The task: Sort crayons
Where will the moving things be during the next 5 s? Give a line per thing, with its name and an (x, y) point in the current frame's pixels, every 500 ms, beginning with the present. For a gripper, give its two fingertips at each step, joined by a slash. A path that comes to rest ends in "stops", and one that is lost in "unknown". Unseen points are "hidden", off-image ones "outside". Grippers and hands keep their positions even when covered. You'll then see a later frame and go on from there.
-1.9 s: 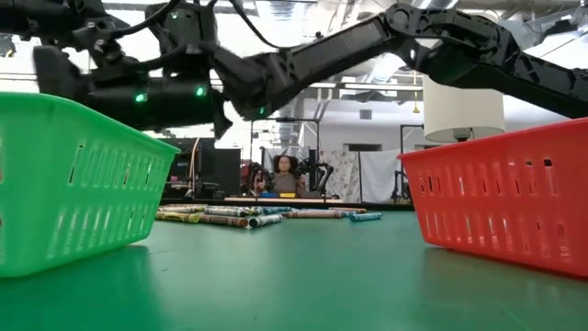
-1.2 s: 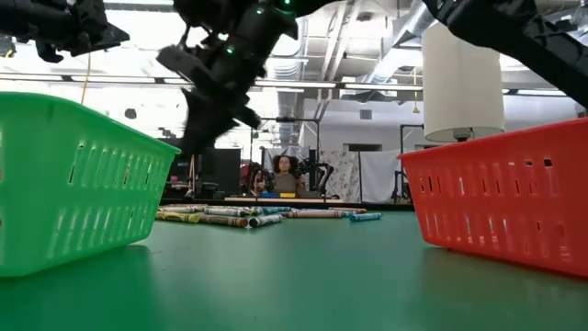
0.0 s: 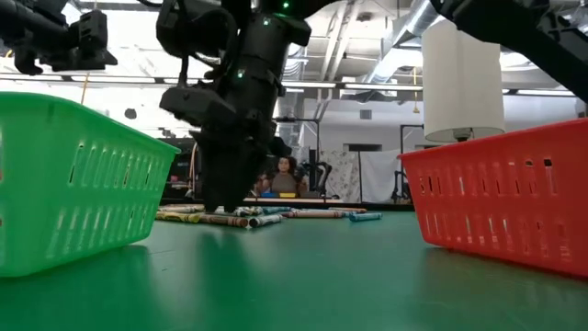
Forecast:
brown crayon: (223, 221) (223, 221) (212, 212) (201, 204) (190, 196) hidden (49, 66) hidden hidden hidden hidden
robot's left gripper: (102, 61)/(113, 59) (89, 60)/(101, 56) stops
robot's right gripper: (214, 207)/(229, 208) (212, 222)/(226, 222) (220, 242)/(228, 241) (224, 224)/(225, 224) (181, 190)/(182, 190) (98, 122)/(98, 122) (52, 65)/(52, 65) outside outside outside outside

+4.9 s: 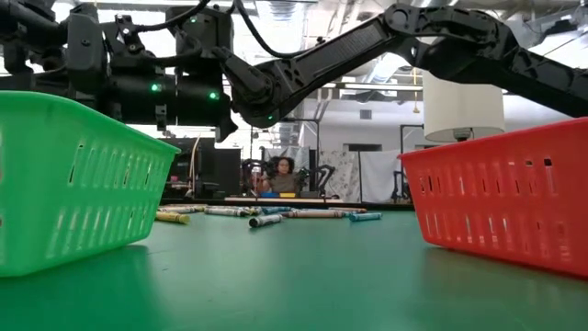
robot's left gripper: (91, 61)/(103, 58) (91, 61)/(103, 58) (91, 61)/(103, 58) (91, 61)/(103, 58) (91, 61)/(103, 58) (91, 61)/(103, 58) (92, 60)/(103, 57) (92, 60)/(103, 57) (92, 60)/(103, 57) (92, 60)/(103, 57) (103, 58)/(114, 56)
robot's right gripper: outside outside outside outside outside outside (53, 113)/(59, 118) (140, 147)/(146, 150) (163, 153)/(169, 154) (167, 173)/(173, 175) (202, 153)/(206, 154)

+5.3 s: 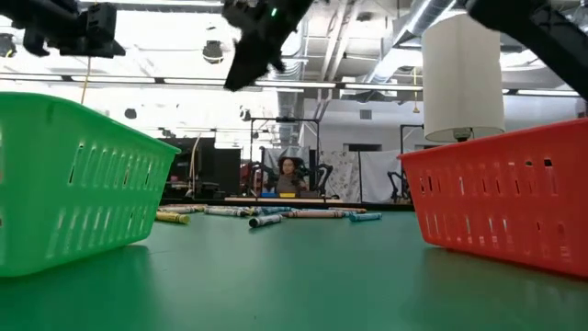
robot's left gripper: (112, 50)/(124, 50) (160, 30)/(165, 27) (170, 14)/(164, 3) (187, 63)/(191, 56) (193, 141)/(198, 136) (175, 188)/(179, 186) (173, 192)/(179, 194) (171, 210)/(175, 211) (172, 215)/(172, 215) (191, 173)/(191, 173) (197, 66)/(197, 66)
robot's right gripper: (230, 87)/(233, 89) (248, 59)/(250, 61) (258, 67)/(260, 69) (265, 73)/(267, 75) (283, 82)/(285, 84) (286, 83)/(287, 85) (285, 83)/(287, 85) (285, 83)/(287, 84) (283, 82)/(285, 83) (248, 48)/(251, 50) outside

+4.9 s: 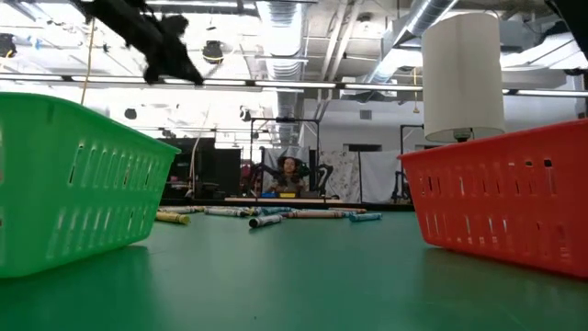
brown crayon: (198, 82) hidden hidden hidden hidden hidden hidden hidden (208, 23) (161, 33) (84, 49)
robot's left gripper: (201, 85)/(201, 85) (176, 5)/(176, 5) outside outside outside outside outside outside (185, 42)/(187, 30) (161, 47)/(169, 38) (160, 49)/(168, 40)
robot's right gripper: outside outside outside outside outside outside outside outside outside (167, 67)/(167, 67) (81, 92)/(81, 92)

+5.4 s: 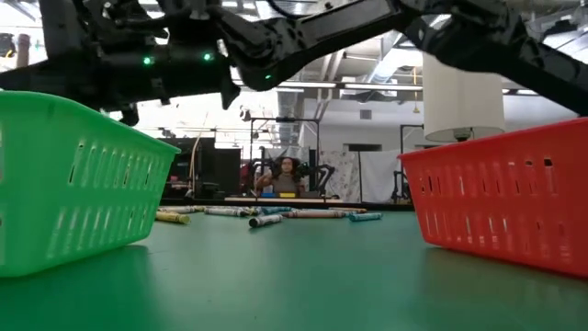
brown crayon: (22, 63) (5, 79) hidden hidden hidden hidden hidden hidden hidden hidden hidden
robot's left gripper: (160, 49)/(168, 40) (159, 51)/(167, 43) (159, 52)/(167, 43) (159, 52)/(167, 43) (156, 60)/(164, 53) (165, 108)/(173, 105) (161, 172)/(172, 172) (158, 201)/(169, 202) (152, 205)/(163, 205) (153, 206)/(159, 205) (149, 218)/(155, 218)
robot's right gripper: (5, 80)/(5, 80) outside outside outside (47, 94)/(54, 99) (221, 29)/(223, 31) outside (275, 1)/(276, 3) stops

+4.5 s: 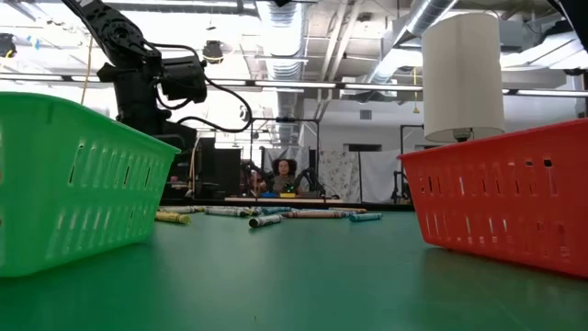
dark crayon: hidden hidden hidden hidden (181, 77) (185, 41) (190, 9) (204, 3) stops
robot's left gripper: (153, 206)/(159, 205) (149, 218)/(155, 218) (148, 220)/(148, 220) (172, 170)/(172, 170) (183, 53)/(183, 53) (177, 26)/(177, 26) (196, 16)/(196, 16) (211, 2)/(211, 2) (208, 1)/(208, 1) (209, 3)/(209, 3) (216, 9)/(216, 9)
robot's right gripper: (276, 1)/(278, 4) outside/(279, 2) outside outside outside outside outside outside (222, 1)/(225, 6) outside/(229, 2) outside

